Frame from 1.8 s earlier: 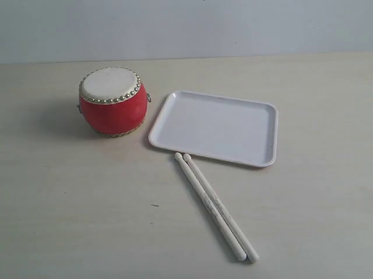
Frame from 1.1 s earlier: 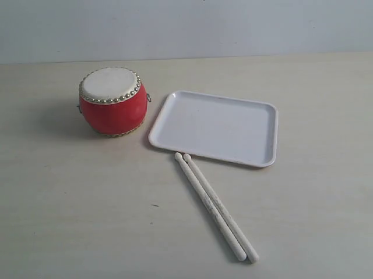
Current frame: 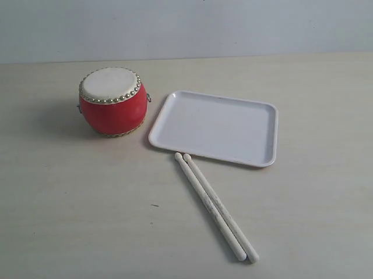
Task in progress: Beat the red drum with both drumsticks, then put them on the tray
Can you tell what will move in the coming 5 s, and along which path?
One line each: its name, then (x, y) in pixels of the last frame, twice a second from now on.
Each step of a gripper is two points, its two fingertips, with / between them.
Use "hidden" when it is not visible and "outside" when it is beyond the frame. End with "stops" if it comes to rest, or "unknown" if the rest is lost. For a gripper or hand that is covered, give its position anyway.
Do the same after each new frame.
robot's left gripper: outside outside outside (19, 13)/(20, 13) outside outside outside (0, 40)/(1, 40) (103, 134)/(104, 133) (133, 165)/(135, 164) (166, 186)/(193, 184)

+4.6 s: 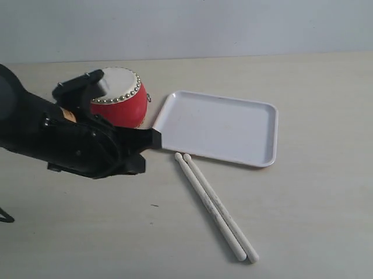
robot's left gripper: (139, 170)/(145, 169) (169, 185)/(197, 183) (181, 196)/(206, 196) (182, 194)/(206, 192) (206, 201)/(230, 198) (209, 208)/(228, 206) (210, 219)/(223, 218) (208, 223)/(221, 221) (216, 215)/(229, 211) (217, 214)/(230, 211) (226, 207)/(238, 200)

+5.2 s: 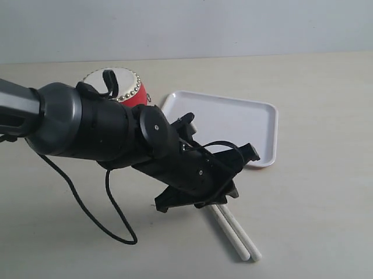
robot's left gripper: (228, 201)/(240, 194) (235, 178)/(235, 178) (243, 162)/(244, 161) (310, 106)/(310, 106) outside (204, 120)/(204, 120) (218, 197)/(219, 196) (232, 222)/(233, 221) (212, 227)/(227, 215) (199, 210)/(212, 199) (198, 209)/(212, 199)

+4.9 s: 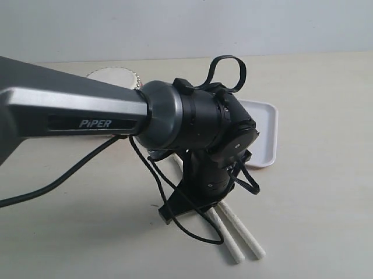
white drumstick: (207, 208) (207, 208) (208, 205) (206, 206) (205, 208) (183, 209) (170, 203) (167, 203) (165, 203) (176, 201) (185, 199)
white drumstick: (224, 206) (225, 206) (228, 198) (227, 201) (225, 205) stops
robot's left gripper: (197, 209)/(211, 198) (200, 211)/(213, 201) (202, 209)/(210, 202) (201, 209)/(210, 203) (196, 209)/(205, 204) (176, 210)/(186, 205) (164, 199)/(174, 198) (162, 199)/(175, 197) (153, 201)/(180, 198) (168, 213)/(193, 207) (181, 213)/(191, 210)

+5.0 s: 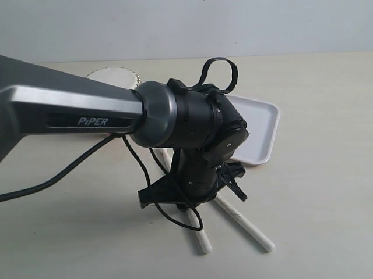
white drumstick: (185, 199) (176, 199) (174, 162) (166, 111) (145, 63) (113, 25) (140, 54) (151, 72) (56, 79) (17, 51) (2, 22)
robot's left gripper: (181, 213)/(191, 210) (169, 218)/(179, 214) (161, 168)/(173, 164) (157, 100)/(171, 96) (136, 62)/(152, 56) (81, 8)/(100, 9) (145, 49)/(160, 50) (152, 77)/(165, 78) (39, 80)/(50, 82) outside/(11, 102) outside

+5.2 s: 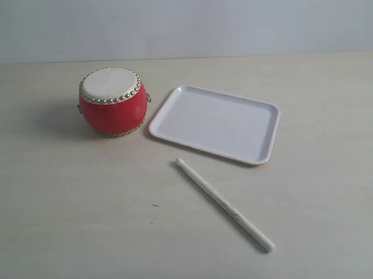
robot's right gripper: outside outside outside outside (290, 96)/(290, 96) (228, 162)/(228, 162) (213, 178)/(214, 178) (232, 185)/(247, 173) (219, 189)/(245, 168) (176, 144)/(202, 124) (124, 71)/(148, 42)

